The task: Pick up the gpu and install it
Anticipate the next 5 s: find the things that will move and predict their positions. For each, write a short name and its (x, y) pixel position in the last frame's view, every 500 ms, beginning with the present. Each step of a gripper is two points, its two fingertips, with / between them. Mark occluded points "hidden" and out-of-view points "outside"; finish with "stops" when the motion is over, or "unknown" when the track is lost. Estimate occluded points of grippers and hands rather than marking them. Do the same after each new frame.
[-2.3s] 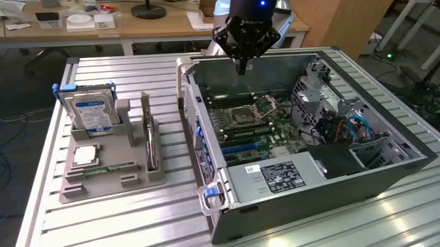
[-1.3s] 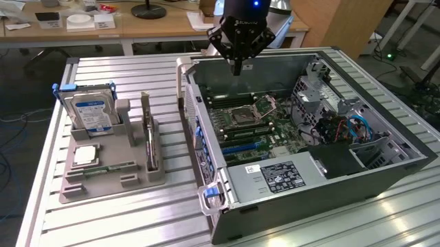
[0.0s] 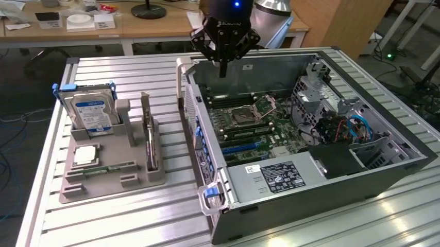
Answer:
gripper: (221, 75)/(221, 75) (216, 76)/(216, 76) (211, 77)/(211, 77) (206, 77)/(206, 78) (201, 78)/(201, 78) (197, 79)/(197, 79) (194, 79)/(194, 79) (191, 80)/(191, 80) (188, 81)/(188, 81) (184, 81)/(184, 81) (179, 82)/(179, 82)

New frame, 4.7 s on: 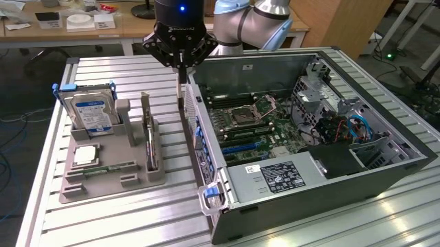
gripper: (182, 82)/(182, 82) (177, 82)/(177, 82) (173, 83)/(172, 83) (168, 84)/(168, 84) (164, 85)/(163, 85) (159, 86)/(159, 86) (155, 86)/(154, 86) (150, 87)/(149, 87) (144, 88)/(144, 88) (138, 89)/(138, 89) (134, 90)/(134, 90)

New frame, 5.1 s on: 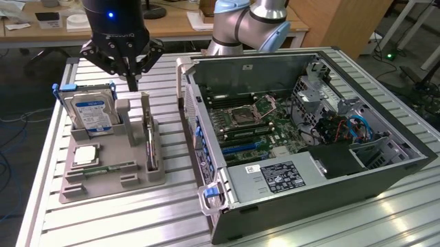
gripper: (134, 90)/(134, 90) (134, 90)/(134, 90) (134, 90)/(134, 90) (136, 90)/(132, 90) (144, 89)/(124, 90) (146, 88)/(122, 90) (146, 88)/(122, 90) (146, 89)/(122, 91) (146, 91)/(122, 93) (146, 93)/(122, 95) (146, 95)/(122, 97)

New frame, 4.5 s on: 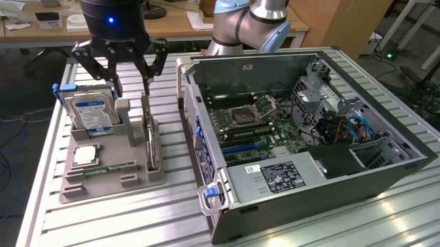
gripper: (146, 93)/(122, 95) (146, 95)/(122, 97) (147, 96)/(122, 98) (147, 98)/(122, 100) (147, 100)/(123, 102) (147, 101)/(123, 103) (148, 102)/(124, 104) (148, 103)/(124, 105) stops

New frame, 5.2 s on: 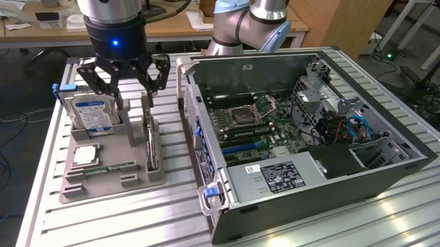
gripper: (150, 105)/(123, 108) (150, 107)/(123, 109) (151, 109)/(123, 111) (151, 110)/(124, 113) (151, 112)/(124, 114) (151, 114)/(125, 116) (152, 116)/(125, 118) (152, 117)/(126, 120) (152, 119)/(126, 122) stops

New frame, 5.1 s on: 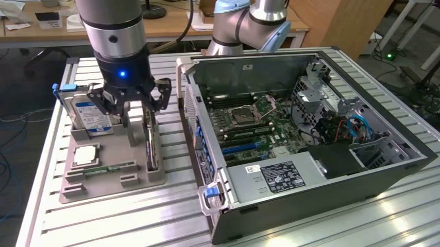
gripper: (153, 122)/(127, 125) (153, 124)/(128, 126) (153, 125)/(128, 128) (153, 127)/(128, 129) (154, 128)/(129, 130) (154, 129)/(129, 132) (156, 130)/(131, 132) (157, 131)/(133, 134) (158, 132)/(134, 135) (158, 134)/(135, 137) (160, 135)/(136, 138)

